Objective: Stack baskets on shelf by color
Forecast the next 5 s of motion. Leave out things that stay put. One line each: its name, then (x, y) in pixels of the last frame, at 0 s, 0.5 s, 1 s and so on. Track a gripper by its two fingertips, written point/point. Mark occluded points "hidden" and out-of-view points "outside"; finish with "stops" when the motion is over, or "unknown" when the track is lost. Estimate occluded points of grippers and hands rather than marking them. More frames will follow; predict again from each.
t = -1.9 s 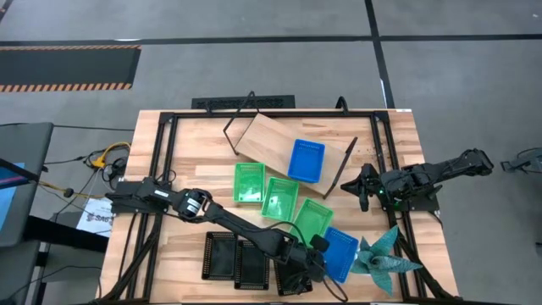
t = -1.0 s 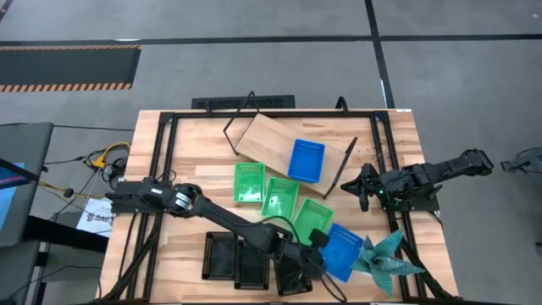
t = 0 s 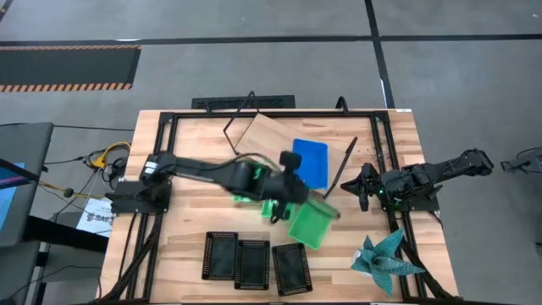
blue plastic basket: (309, 164) (305, 149) (309, 155) (308, 157) (306, 157) (306, 158) (305, 158) (308, 158) (313, 159) (322, 162) (326, 163)
blue plastic basket: (306, 161) (306, 161) (306, 161) (306, 161) (305, 160) (305, 160) (305, 160) (308, 160) (313, 161) (322, 164) (326, 164)
robot's left gripper: (302, 182)/(302, 182) (303, 164)/(303, 164) (305, 170)/(305, 170) (304, 170)/(304, 170) (301, 171)/(301, 171) (303, 171)/(302, 178) (279, 133)/(280, 134) (283, 147)/(283, 147) (300, 151)/(300, 151) (306, 158)/(306, 158) (307, 158)/(307, 158)

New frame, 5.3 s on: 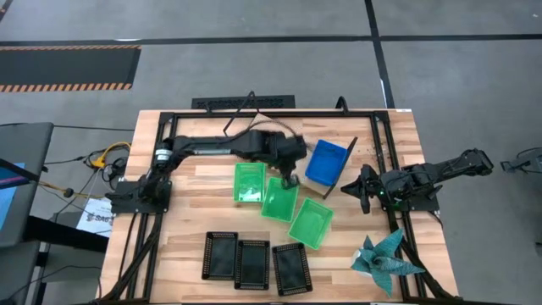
green plastic basket: (280, 199) (280, 199) (280, 198) (279, 197) (281, 185) (285, 171) (291, 155) (292, 149) (296, 151) stops
robot's left gripper: (294, 168)/(294, 168) (275, 221)/(274, 231) (279, 206)/(277, 220) (276, 214)/(276, 215) (273, 220)/(273, 220) (279, 185)/(279, 186) (285, 164)/(285, 164) (284, 166)/(284, 166) (286, 164)/(286, 164) (288, 166)/(288, 166) (291, 161)/(289, 166)

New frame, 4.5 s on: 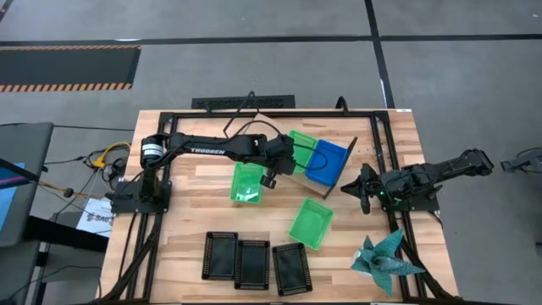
green plastic basket: (247, 182) (247, 182) (247, 182) (248, 182) (249, 181) (251, 178) (268, 165) (293, 145) (298, 143) stops
robot's left gripper: (288, 166)/(288, 166) (291, 161)/(289, 166) (276, 164)/(272, 176) (251, 192)/(248, 203) (248, 194)/(246, 201) (248, 200)/(248, 200) (272, 174)/(272, 174) (288, 162)/(288, 162) stops

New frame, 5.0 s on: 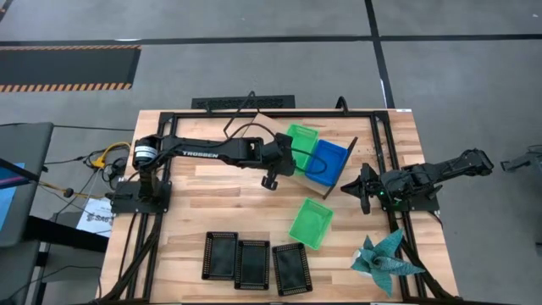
green plastic basket: (297, 152) (297, 152) (297, 152) (298, 150) (297, 146) (287, 139) (286, 137) (285, 138) stops
green plastic basket: (299, 146) (299, 146) (300, 147) (300, 147) (297, 143) (287, 137) (285, 135) (284, 137) (284, 138) stops
robot's left gripper: (290, 164)/(290, 164) (288, 153)/(287, 159) (299, 156)/(298, 160) (295, 153)/(295, 159) (294, 156)/(294, 159) (291, 159)/(291, 159) (289, 155)/(289, 155) (288, 150)/(288, 150) stops

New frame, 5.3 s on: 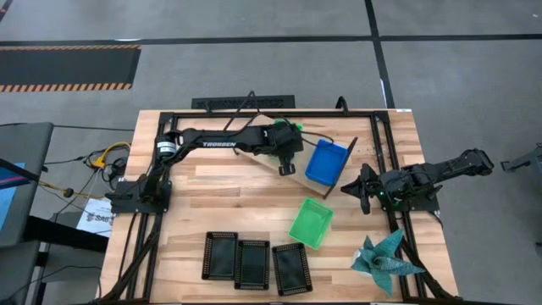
green plastic basket: (285, 143) (290, 152) (290, 158) (290, 158) (291, 156) (293, 151) stops
green plastic basket: (285, 141) (290, 151) (290, 157) (290, 157) (291, 155) (293, 150) stops
robot's left gripper: (293, 151)/(293, 151) (299, 166)/(299, 166) (299, 166)/(299, 166) (277, 184)/(277, 184) (272, 174)/(272, 174) (274, 164)/(274, 164) (294, 194)/(294, 194) (305, 224)/(301, 235) (300, 227)/(297, 238) (298, 234)/(294, 245) (296, 231)/(292, 243)

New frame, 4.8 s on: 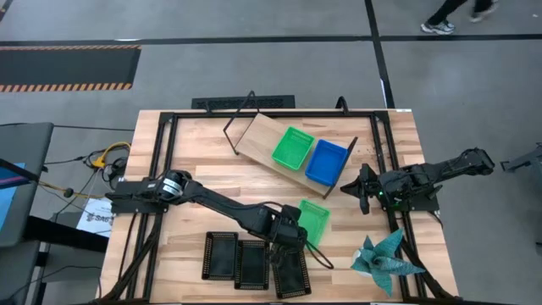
green plastic basket: (310, 224) (309, 223) (310, 222) (309, 220) (302, 213) (290, 202) (292, 151) (295, 137) (293, 133) (288, 133) (286, 130)
robot's left gripper: (294, 233)/(290, 245) (295, 232)/(291, 243) (296, 228)/(292, 239) (297, 228)/(293, 237) (296, 234)/(296, 234) (282, 225)/(282, 225) (285, 174)/(285, 174) (286, 158)/(286, 158) (285, 153)/(285, 153) (275, 153)/(275, 153) (277, 159)/(277, 159)

